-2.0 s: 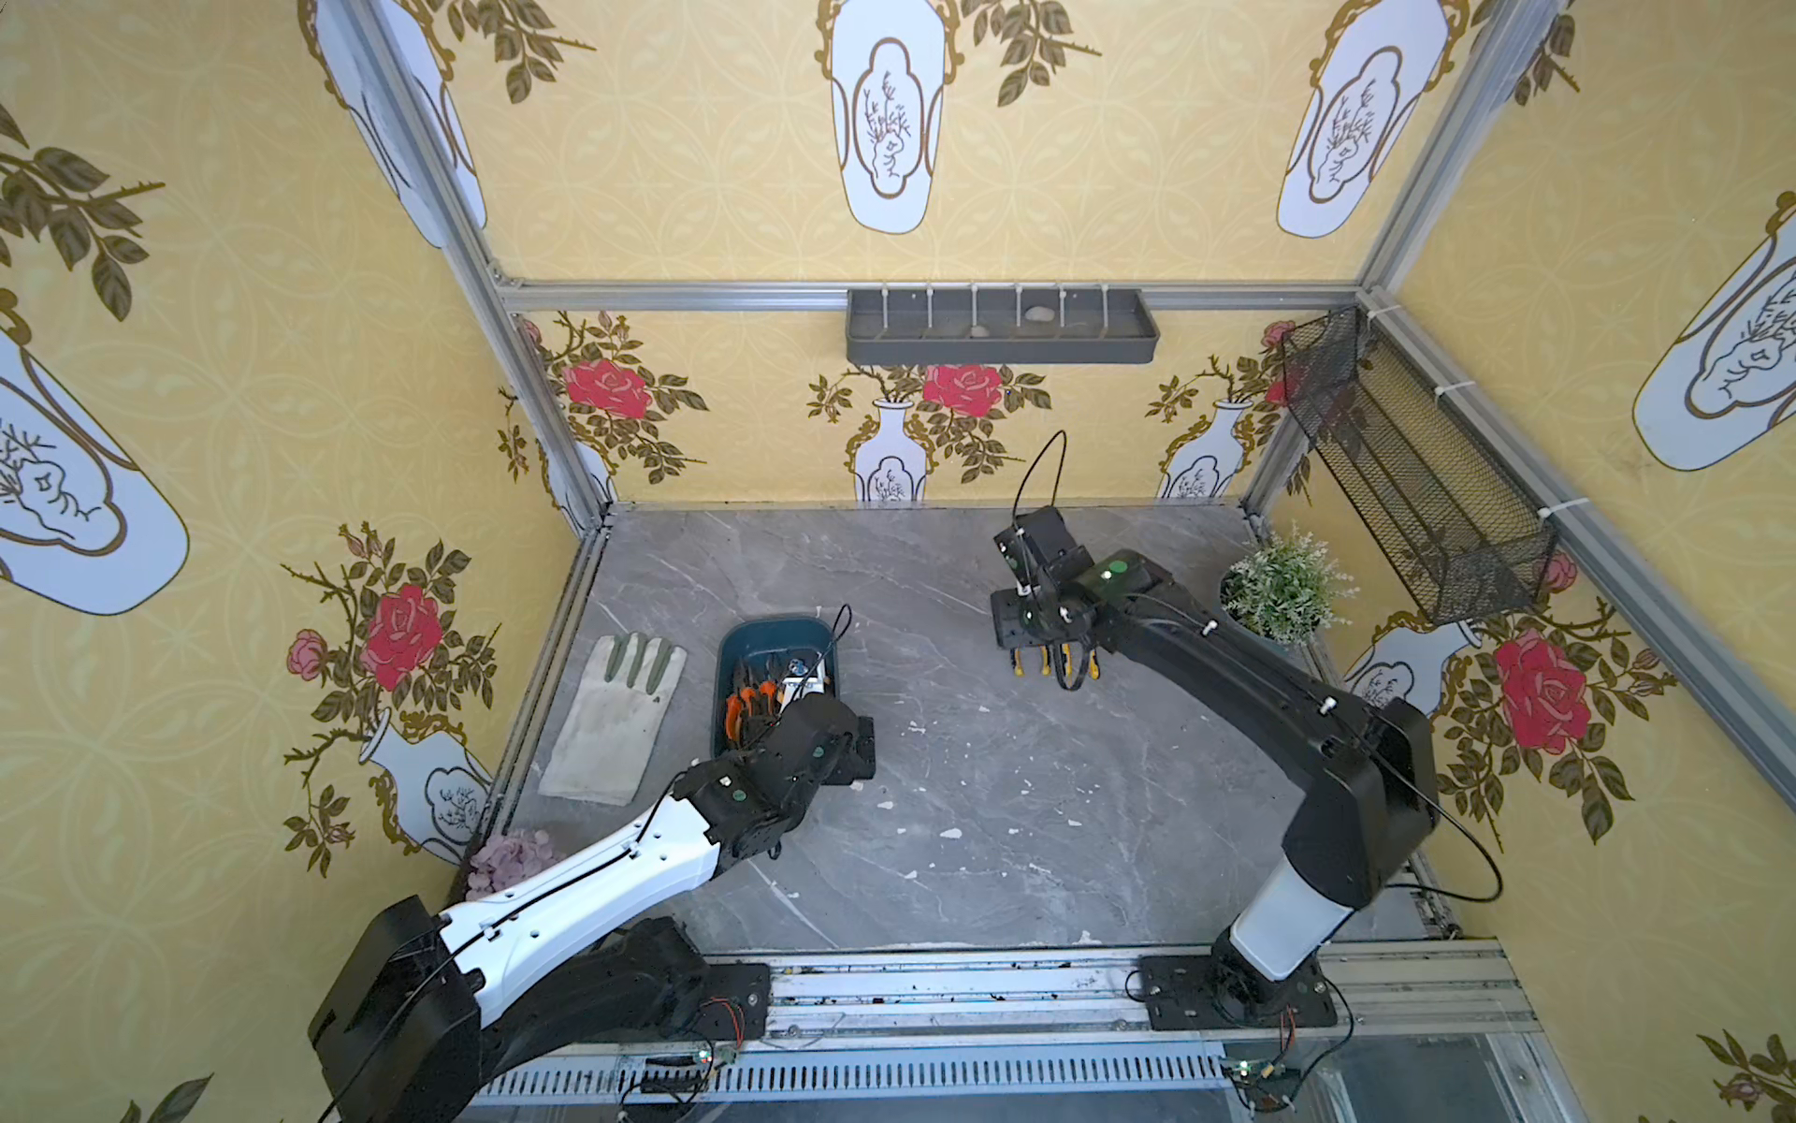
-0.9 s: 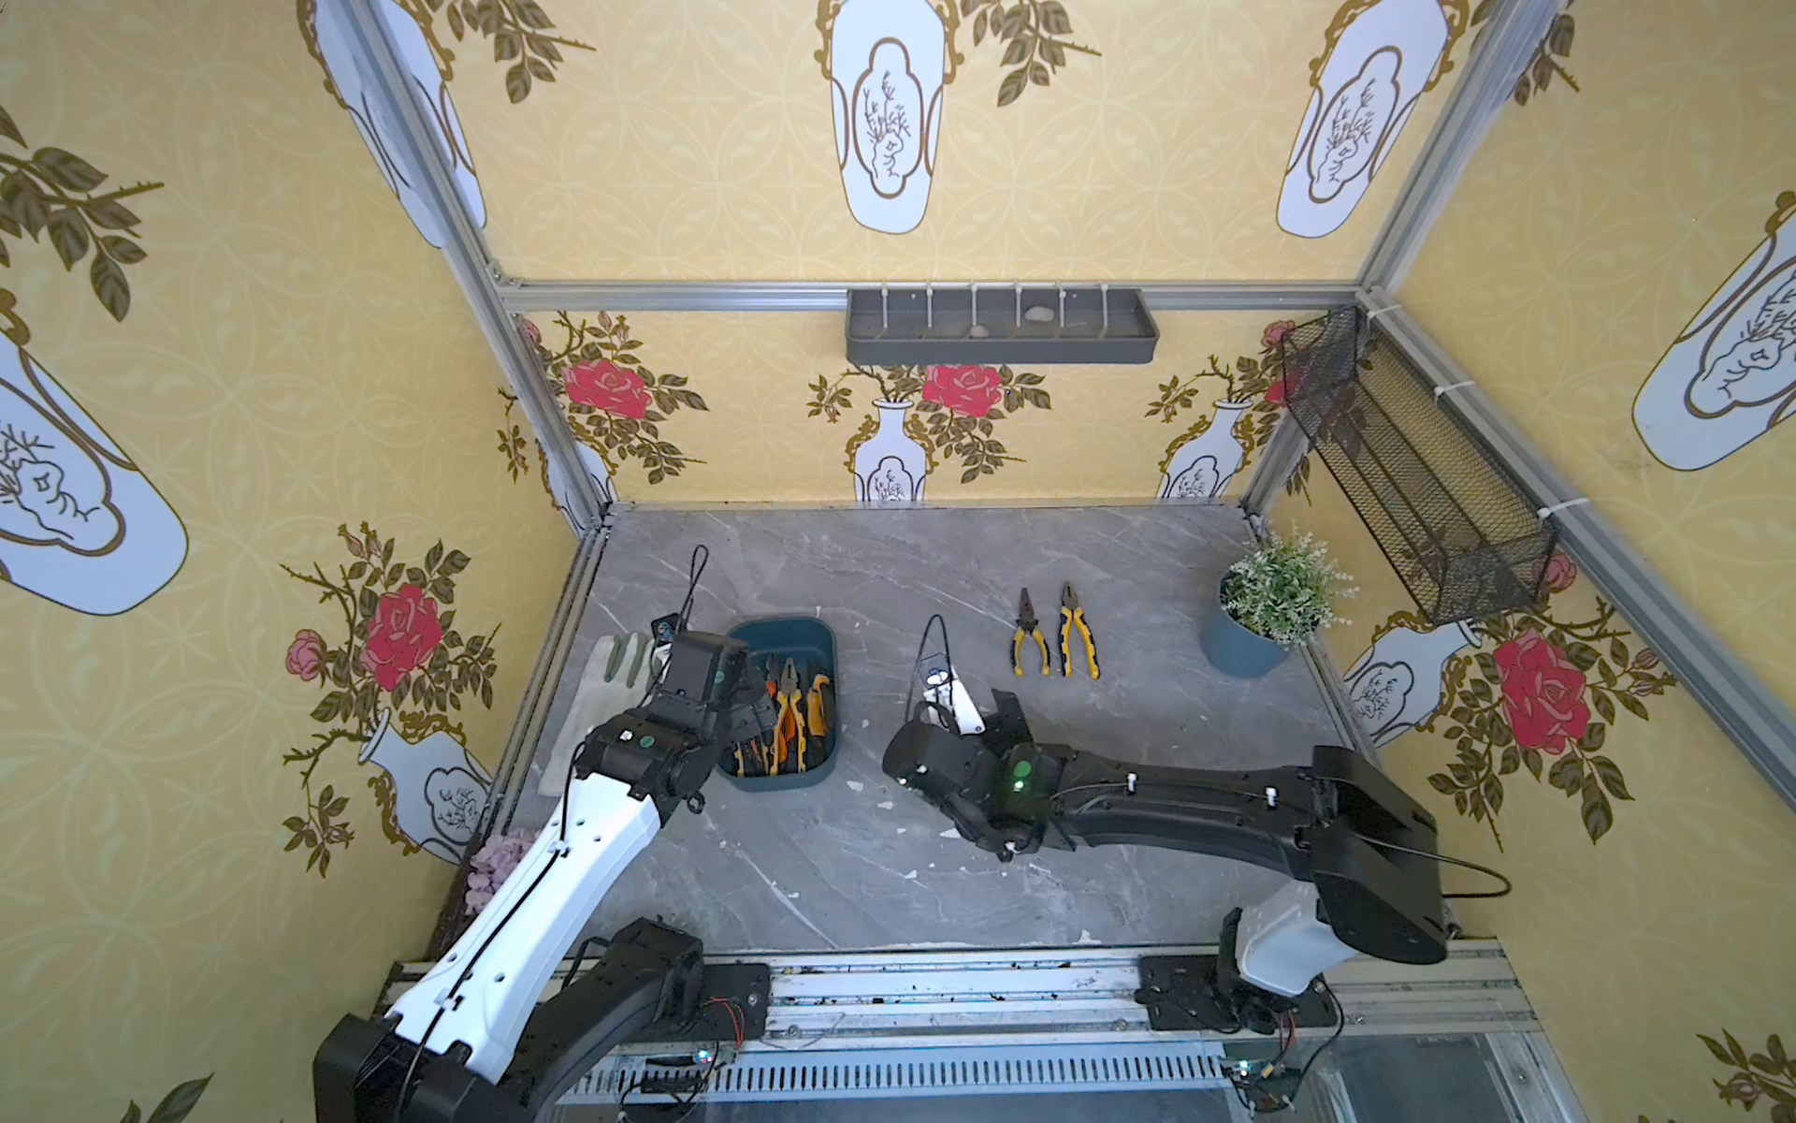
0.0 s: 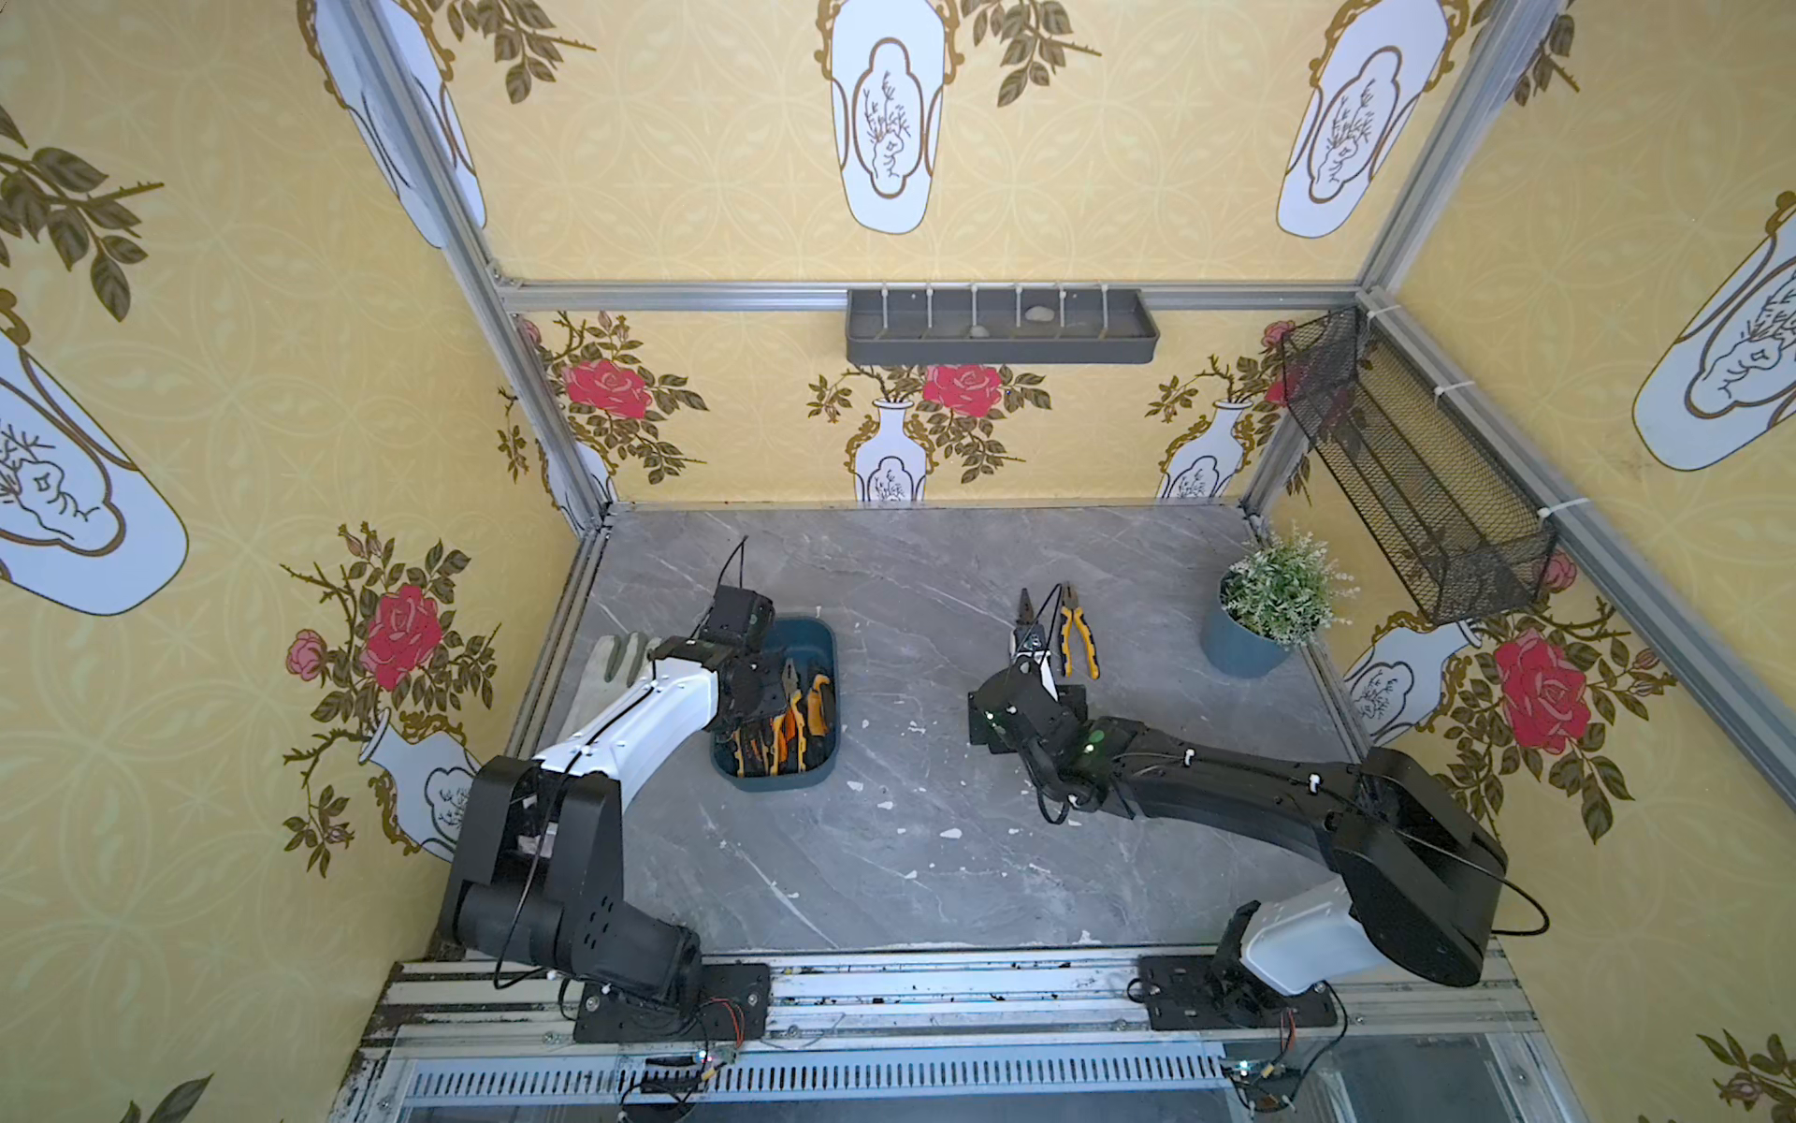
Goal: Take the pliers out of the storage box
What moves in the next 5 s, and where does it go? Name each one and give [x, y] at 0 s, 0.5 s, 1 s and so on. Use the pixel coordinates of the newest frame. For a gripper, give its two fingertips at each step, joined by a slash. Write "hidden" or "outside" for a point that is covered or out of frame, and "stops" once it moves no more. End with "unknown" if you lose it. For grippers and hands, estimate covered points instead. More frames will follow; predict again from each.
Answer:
small orange-handled pliers: hidden hidden hidden hidden [777, 705] hidden hidden hidden hidden [825, 696] [832, 703]
robot's left gripper: [740, 709]/[772, 699] [755, 713]/[771, 707] [772, 703]/[777, 701] [803, 699]/[808, 697] [787, 694]/[826, 683] [753, 705]/[818, 690] [768, 715]/[794, 709] [780, 711]/[791, 708] [777, 714]/[785, 712] [796, 724]/[805, 725] [805, 727]/[814, 729]
robot's right gripper: [979, 695]/[1047, 689] [973, 694]/[1040, 688] [971, 693]/[1038, 688] [971, 695]/[1038, 689] [972, 695]/[1039, 690] [970, 695]/[1037, 689] [969, 697]/[1036, 690] [969, 697]/[1036, 691] [969, 697]/[1036, 691] [931, 666]/[1000, 657] [875, 641]/[947, 641]

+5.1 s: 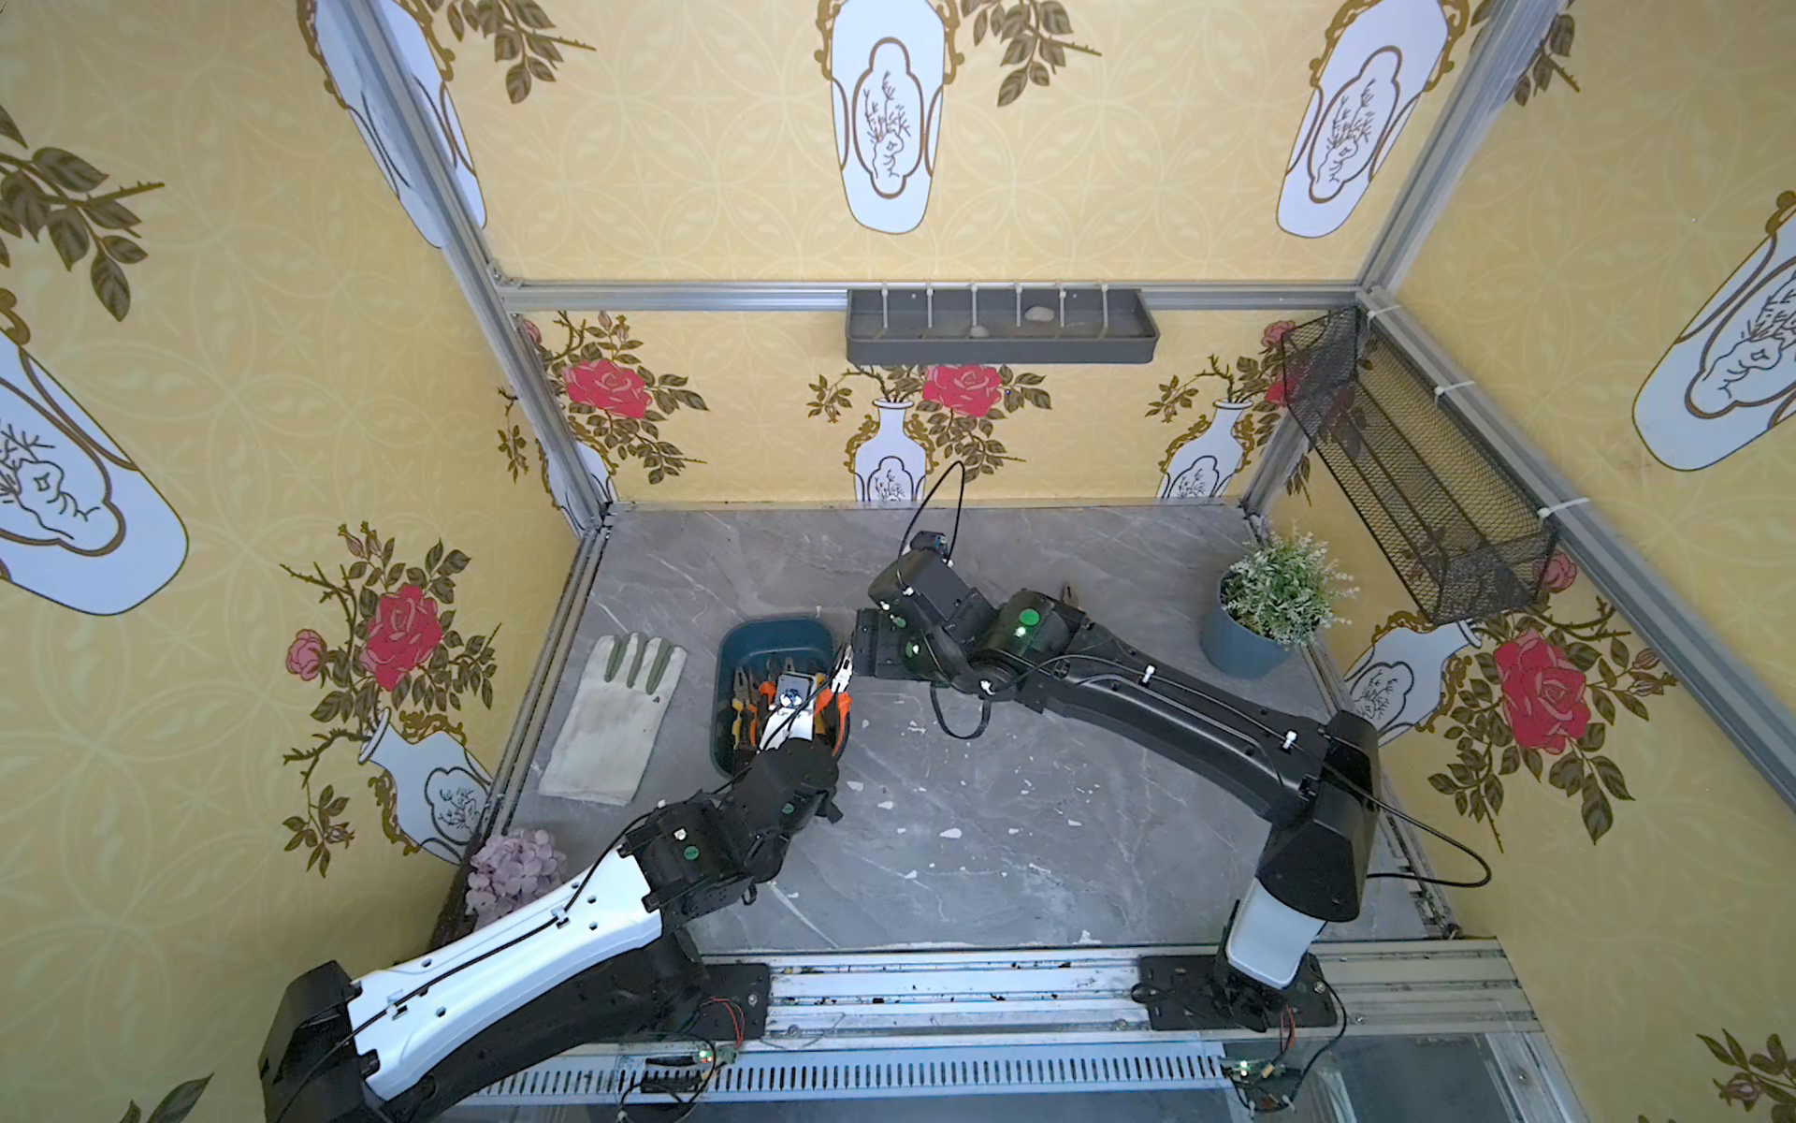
small orange-handled pliers: [834, 705] [834, 708] [836, 710] [835, 711] [845, 712] [934, 671] [964, 652] [972, 642] [979, 632] stops
robot's left gripper: [803, 727]/[812, 729] [803, 732]/[812, 734] [798, 724]/[807, 726] [793, 727]/[802, 730] [787, 727]/[799, 730] [773, 700]/[855, 712] [786, 705]/[861, 714] [804, 697]/[875, 709] stops
robot's right gripper: [868, 637]/[931, 640] [853, 647]/[884, 653] [834, 664]/[853, 671] [829, 670]/[845, 675] [826, 674]/[835, 678] [934, 630]/[944, 632] [969, 604]/[978, 604] stops

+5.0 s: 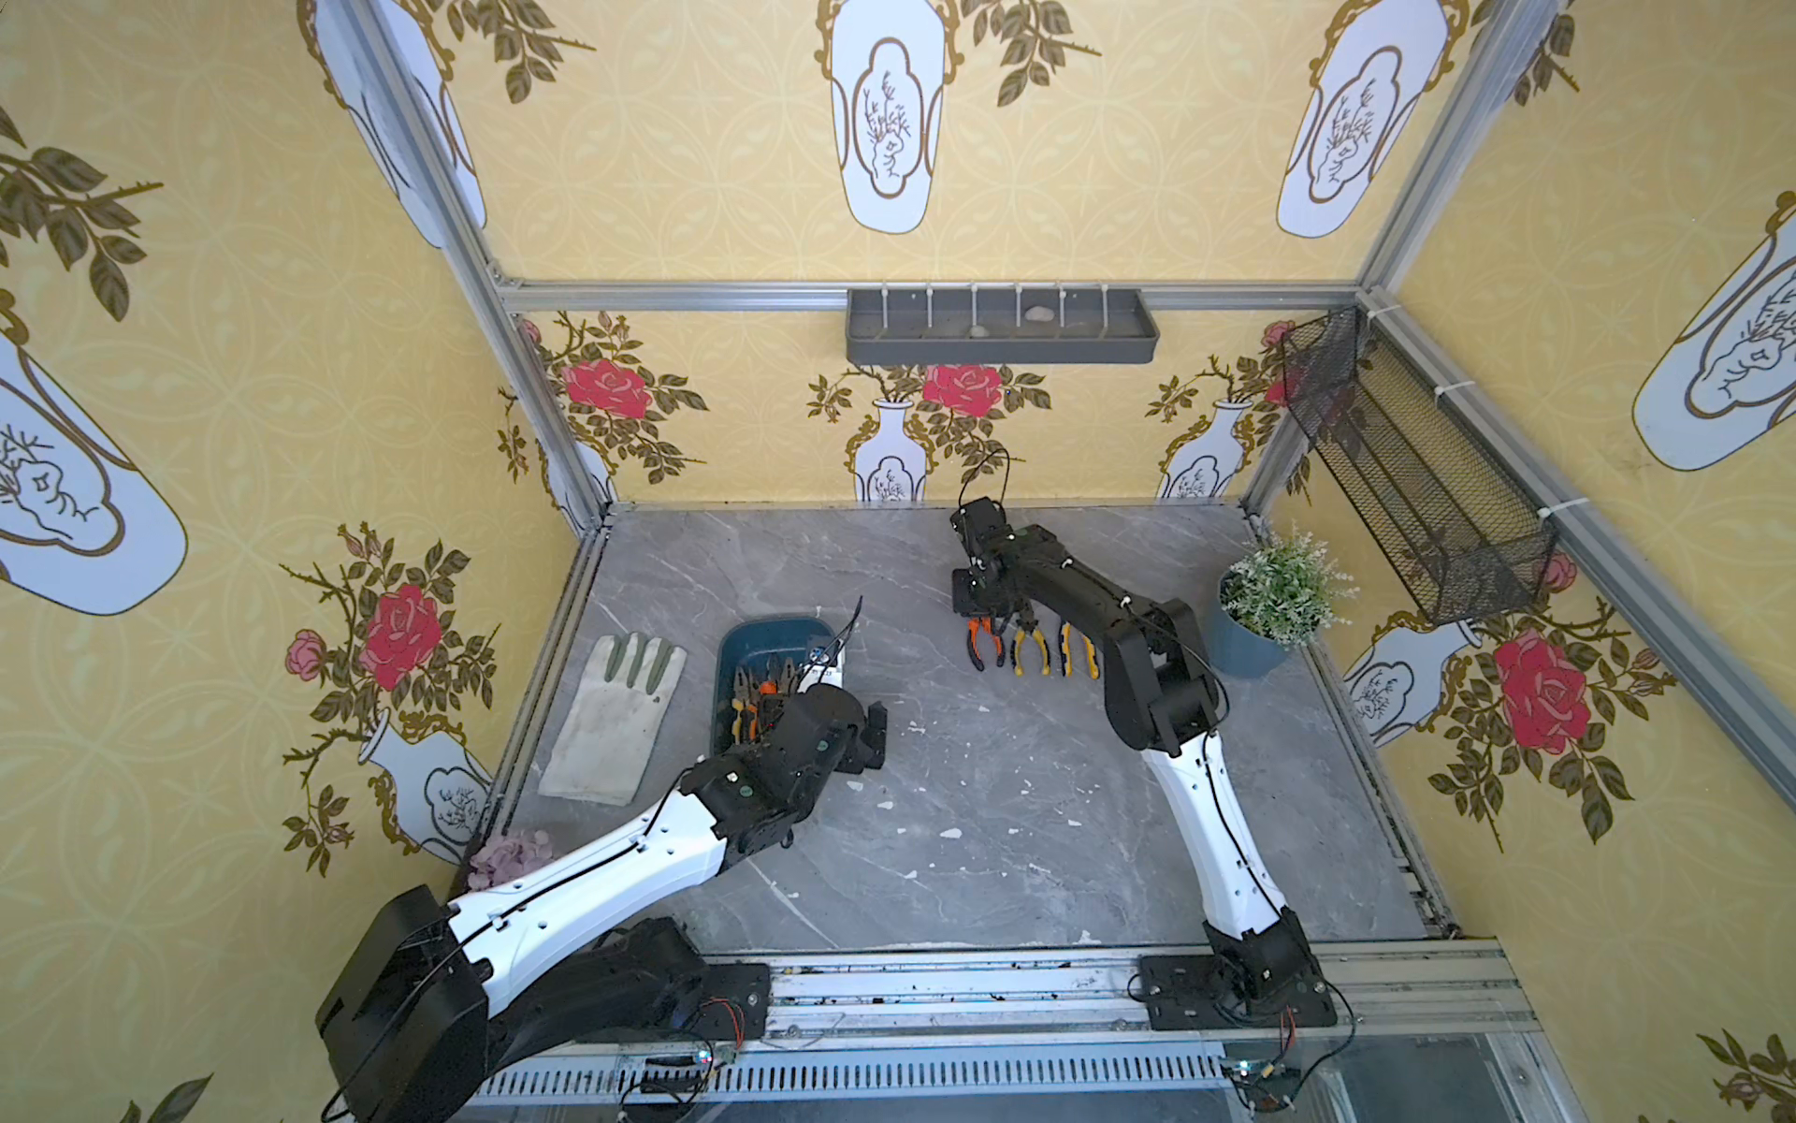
large orange-handled pliers: [763, 707] [763, 707] [763, 707] [763, 707] [763, 707] [763, 707] [763, 707] hidden [783, 713] [772, 701] [781, 675]
robot's left gripper: [807, 697]/[878, 706] [804, 700]/[875, 707] [802, 702]/[873, 709] [801, 704]/[872, 712] [793, 694]/[867, 700] [752, 704]/[798, 692] [761, 738]/[795, 726] [767, 734]/[782, 729] [755, 713]/[764, 711] [744, 691]/[754, 689] [742, 672]/[752, 670]
robot's right gripper: [962, 603]/[973, 603] [964, 608]/[976, 608] [965, 609]/[976, 610] [965, 609]/[977, 610] [970, 573]/[998, 574] [977, 715]/[1016, 706] [991, 731]/[1029, 728] stops

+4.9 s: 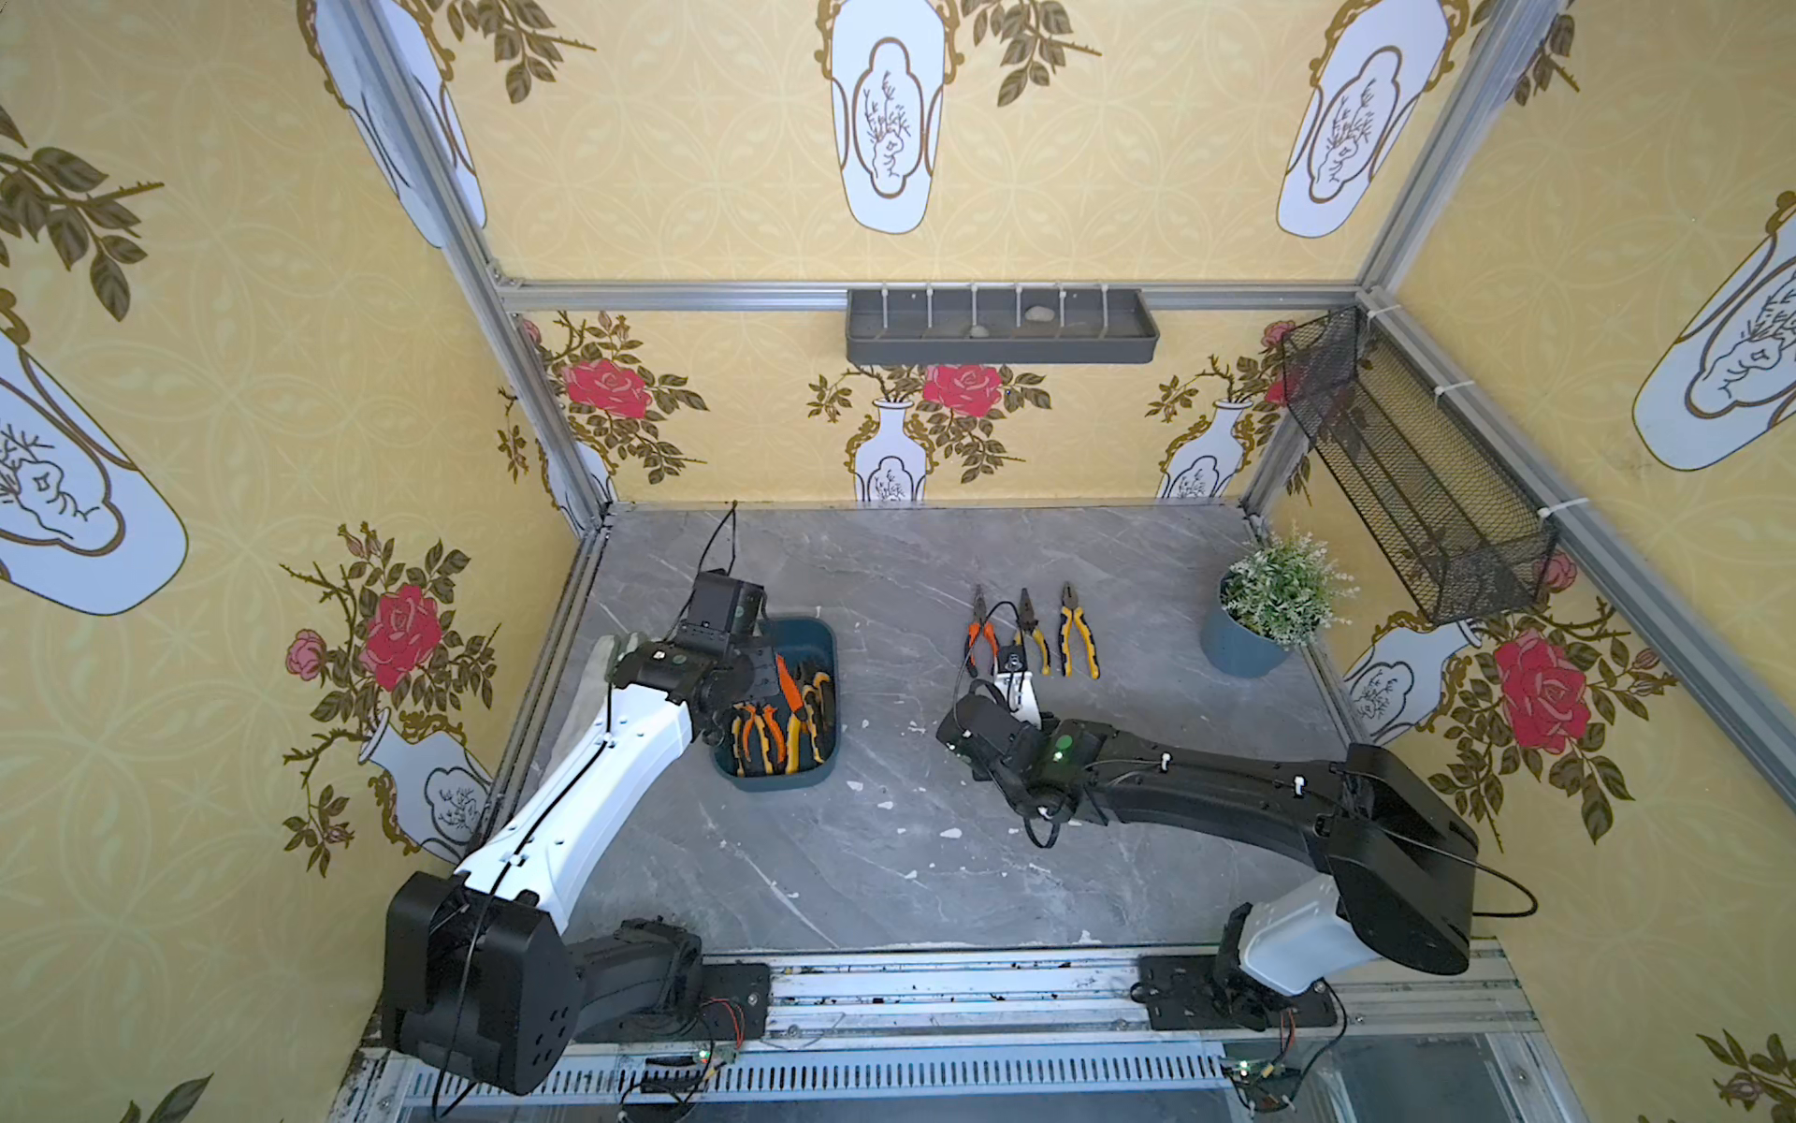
large orange-handled pliers: [775, 674] [805, 679] [829, 686] [836, 695] [834, 696] [824, 689] [822, 691] [820, 692] [811, 687] [821, 680] [868, 667]
robot's left gripper: [742, 669]/[752, 667] [767, 692]/[776, 690] [789, 695]/[798, 695] [792, 700]/[801, 699] [789, 699]/[799, 699] [791, 703]/[801, 703] [793, 706]/[802, 706] [789, 708]/[798, 708] [787, 711]/[796, 711] [784, 710]/[810, 709] [769, 688]/[835, 688]
robot's right gripper: [983, 726]/[1021, 723] [973, 712]/[1015, 708] [897, 612]/[942, 623] [833, 611]/[873, 625] [825, 637]/[861, 652] [829, 642]/[845, 650] [829, 640]/[844, 649] [812, 647]/[829, 660] [810, 648]/[821, 658] [807, 641]/[817, 649] [848, 629]/[861, 633]

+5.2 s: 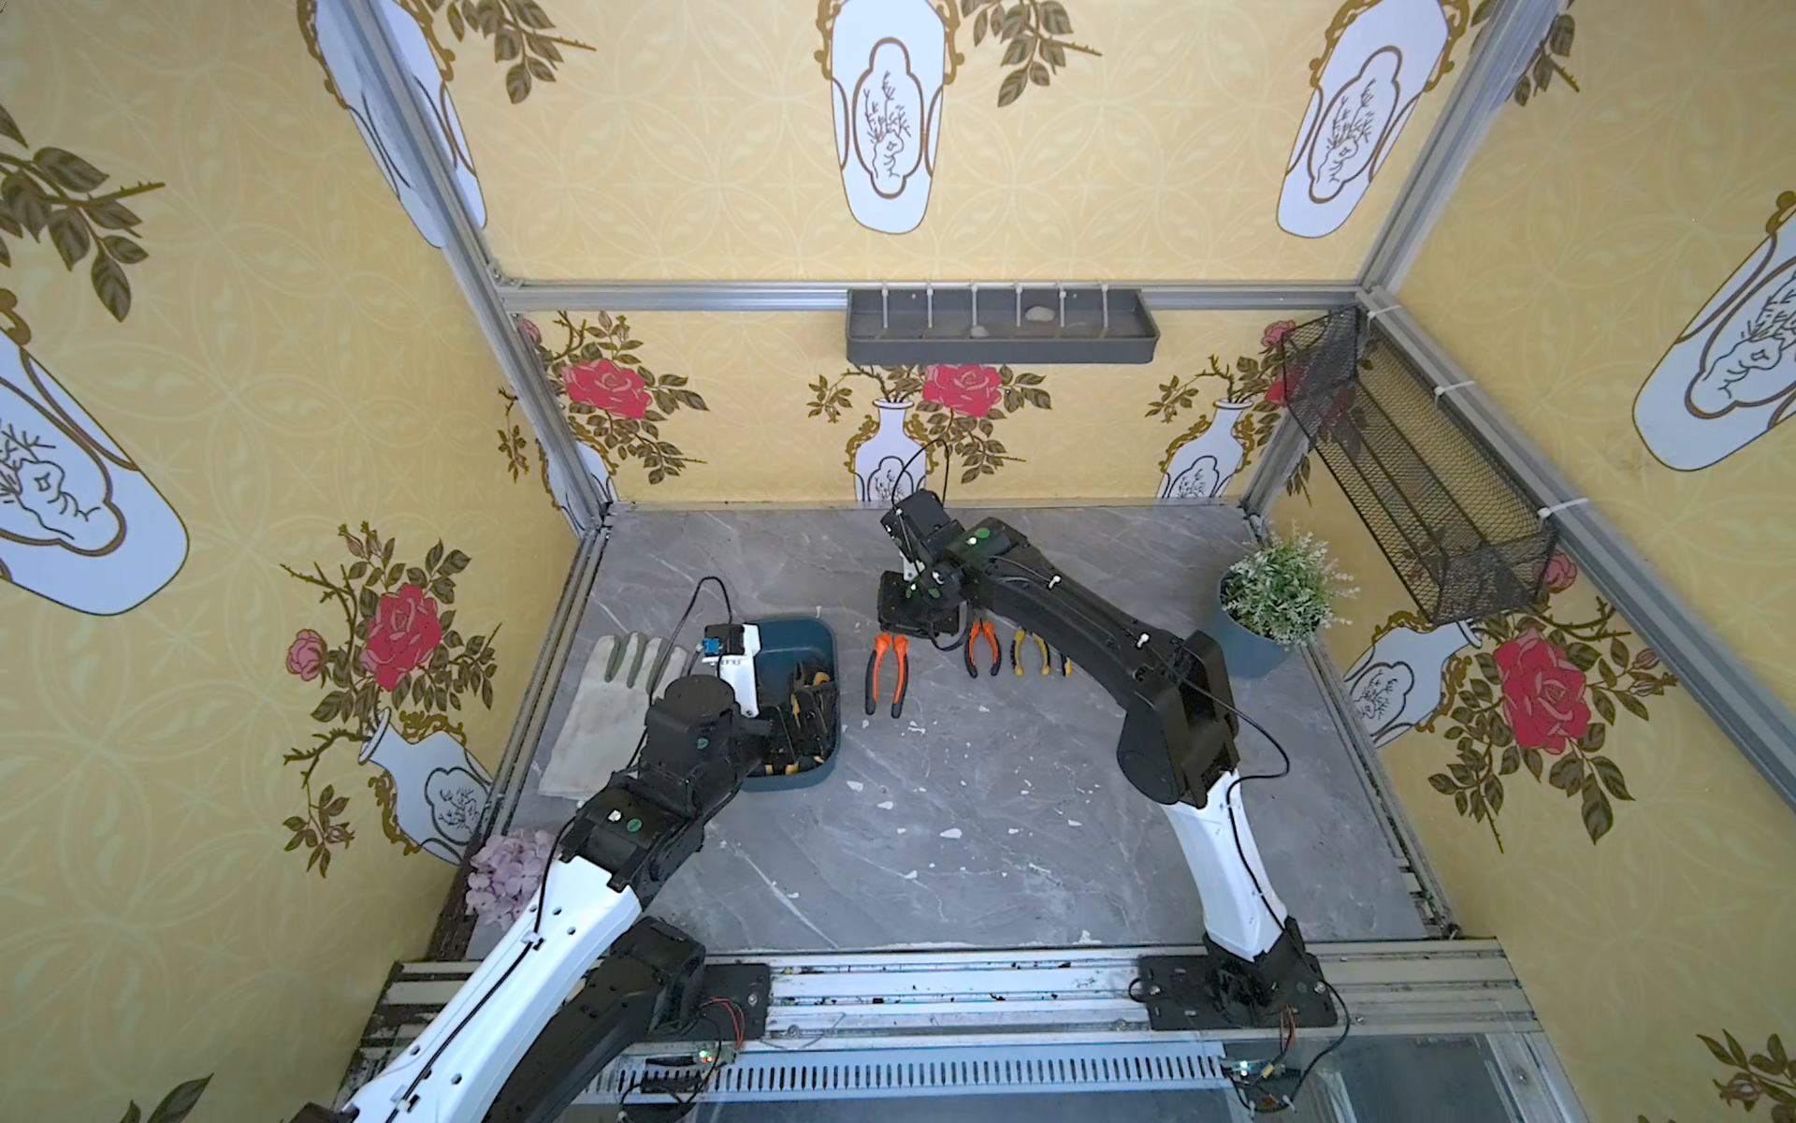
large orange-handled pliers: [887, 663] [937, 651] [943, 640] stops
robot's right gripper: [883, 621]/[895, 623] [925, 615]/[937, 616] [930, 606]/[941, 607] [928, 604]/[939, 606] [927, 595]/[938, 597] [925, 598]/[936, 600] [924, 598]/[935, 600] [924, 604]/[935, 605] [928, 601]/[941, 603] [925, 587]/[946, 591] [963, 623]/[989, 621]

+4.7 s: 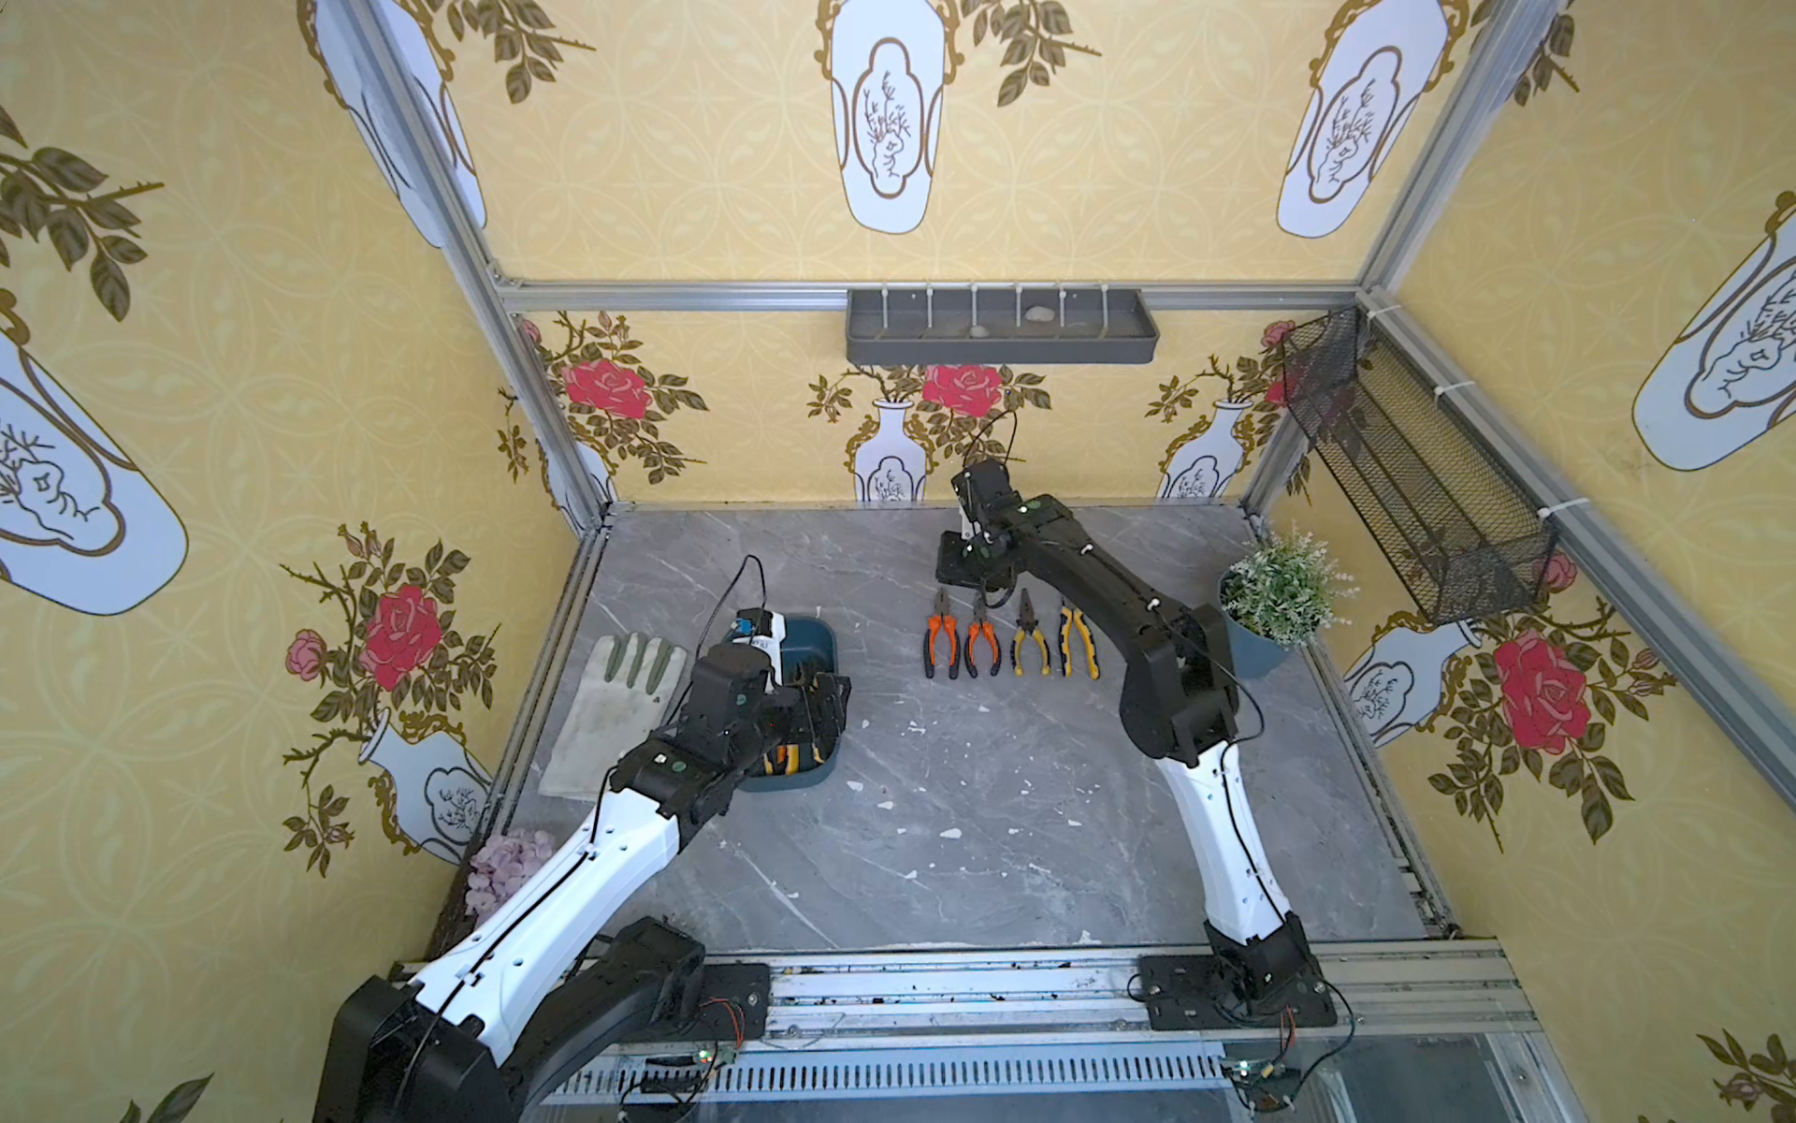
yellow-handled pliers: [800, 724] [800, 724] [800, 724] [800, 722] [785, 707] [800, 702] [817, 700] [834, 699] stops
robot's left gripper: [781, 688]/[847, 682] [778, 711]/[816, 699] [776, 743]/[802, 731] [788, 745]/[801, 738] [782, 720]/[788, 718] [784, 724]/[791, 724] [799, 724]/[807, 725] [808, 720]/[816, 721] [805, 713]/[812, 715] [806, 715]/[814, 717] [763, 699]/[846, 712]
robot's right gripper: [935, 568]/[958, 572] [982, 732]/[1009, 727] [994, 755]/[1021, 755] [996, 755]/[1024, 756] [992, 755]/[1019, 756] [972, 710]/[1000, 711] [854, 641]/[896, 643] [842, 624]/[882, 631] [836, 639]/[862, 646] [842, 654]/[850, 657] [852, 658]/[866, 661]

